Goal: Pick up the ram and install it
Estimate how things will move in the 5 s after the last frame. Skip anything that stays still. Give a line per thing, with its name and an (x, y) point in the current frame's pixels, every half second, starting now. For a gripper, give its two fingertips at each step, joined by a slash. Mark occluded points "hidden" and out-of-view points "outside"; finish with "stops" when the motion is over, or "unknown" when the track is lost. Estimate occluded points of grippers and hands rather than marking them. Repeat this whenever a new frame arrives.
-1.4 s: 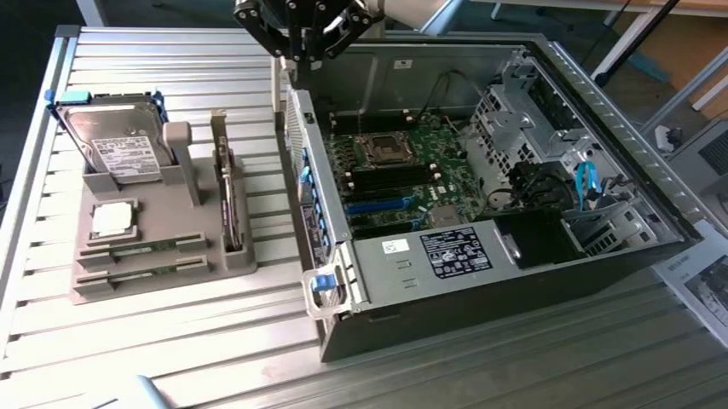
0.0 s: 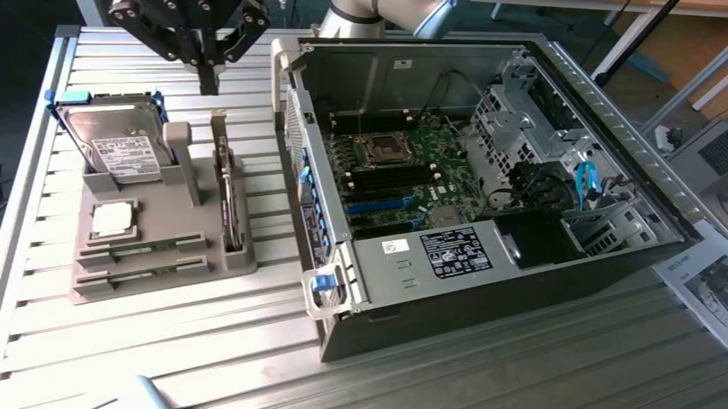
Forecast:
black two-finger gripper: (205, 94)/(214, 94) (187, 102)/(197, 102) (170, 110)/(180, 109) (153, 117)/(163, 116) (146, 132)/(157, 130) (145, 148)/(156, 146) (144, 166)/(156, 164) (142, 188)/(155, 186) (142, 198)/(155, 197) stops

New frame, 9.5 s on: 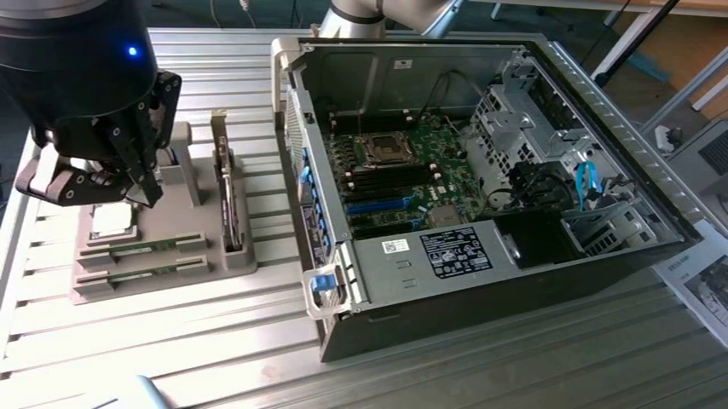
black two-finger gripper: (150, 206)/(157, 198) (150, 206)/(156, 198) (149, 206)/(155, 198) (149, 207)/(154, 199) (148, 207)/(152, 199) (146, 209)/(150, 198) (145, 214)/(151, 192) (141, 217)/(148, 191) (136, 218)/(143, 193) (132, 220)/(139, 195) (133, 224)/(140, 199)

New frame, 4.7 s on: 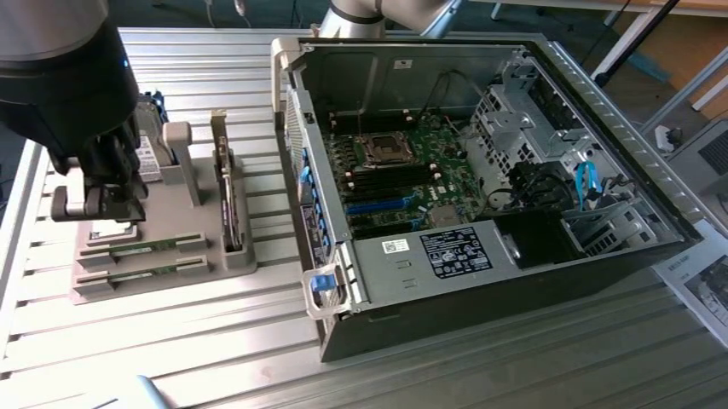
black two-finger gripper: (132, 222)/(139, 197) (134, 225)/(140, 201) (138, 229)/(144, 206) (143, 235)/(148, 212) (147, 239)/(150, 219) (147, 247)/(151, 227) (147, 253)/(151, 233) (147, 259)/(150, 239) (147, 264)/(150, 244) (147, 268)/(150, 249) (147, 270)/(150, 250)

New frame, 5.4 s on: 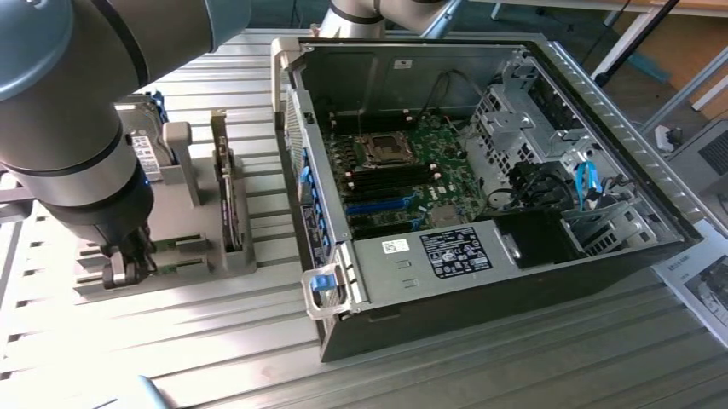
green RAM stick: (142, 274) (142, 274) (142, 274) (142, 274) (142, 274) (142, 273) (139, 267) (137, 262) (132, 256) (119, 246) (106, 233)
black two-finger gripper: (147, 272)/(149, 252) (146, 278)/(148, 259) (146, 282)/(148, 263) (147, 282)/(148, 263) (147, 278)/(148, 267) (147, 274)/(147, 269) (144, 269)/(144, 264) (140, 264)/(141, 259) (135, 258)/(136, 252) (126, 247)/(127, 242) (115, 234)/(117, 228)

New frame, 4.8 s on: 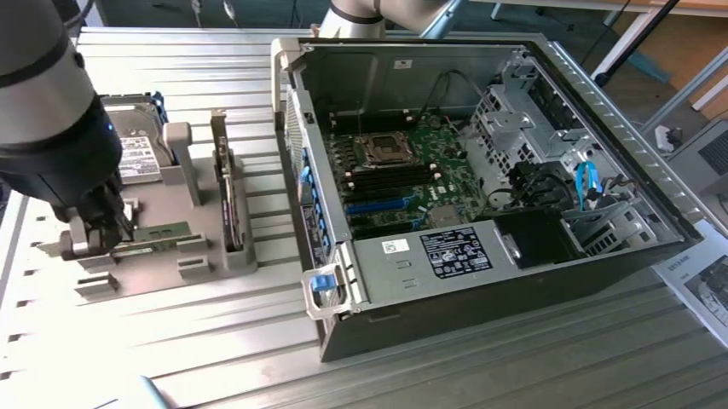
green RAM stick: (111, 241) (98, 222) (86, 205) (76, 191) (67, 176) (57, 161) (87, 159) (127, 157) (174, 155) (205, 153) (237, 152)
black two-finger gripper: (121, 241)/(122, 235) (107, 223)/(109, 217) (94, 206)/(97, 199) (83, 191)/(86, 184) (72, 176)/(75, 169) (60, 161)/(64, 153) (94, 160)/(96, 152) (136, 157)/(137, 150) (183, 155)/(184, 148) (215, 154)/(216, 147) (247, 152)/(247, 146)

